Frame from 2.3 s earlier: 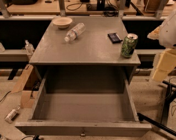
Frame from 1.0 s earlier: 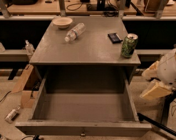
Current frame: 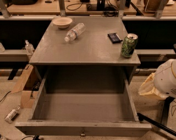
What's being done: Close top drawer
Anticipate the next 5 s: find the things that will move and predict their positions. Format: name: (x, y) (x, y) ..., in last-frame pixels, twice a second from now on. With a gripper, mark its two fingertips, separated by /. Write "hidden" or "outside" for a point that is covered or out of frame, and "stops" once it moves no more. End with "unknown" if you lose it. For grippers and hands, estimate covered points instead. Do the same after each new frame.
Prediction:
gray wooden drawer: (84, 102) (84, 102) (84, 102) (84, 102) (84, 102) (85, 98) (85, 95) (84, 91) (84, 87) (84, 85) (84, 84)
white gripper with yellow fingers: (139, 91)/(139, 94) (135, 103)/(136, 106) (133, 123)/(134, 125) (131, 139)/(132, 139) (125, 139)/(126, 139) (119, 139)/(120, 139) (115, 133)/(116, 136) (110, 124)/(111, 127) (107, 116)/(108, 119) (106, 110)/(107, 113) (106, 104)/(107, 107)

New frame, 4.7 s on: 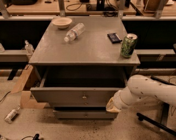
gray wooden drawer: (84, 84) (84, 84) (84, 82) (84, 81) (84, 80) (84, 80) (84, 80) (84, 78) stops
white gripper with yellow fingers: (106, 108)/(107, 111) (106, 103)/(107, 106) (107, 101)/(108, 104) (107, 100)/(108, 102) (108, 98)/(109, 100) (108, 97)/(109, 104) (108, 93)/(111, 112) (108, 90)/(111, 112) (108, 92)/(109, 108) (108, 94)/(109, 99) (108, 91)/(110, 103)

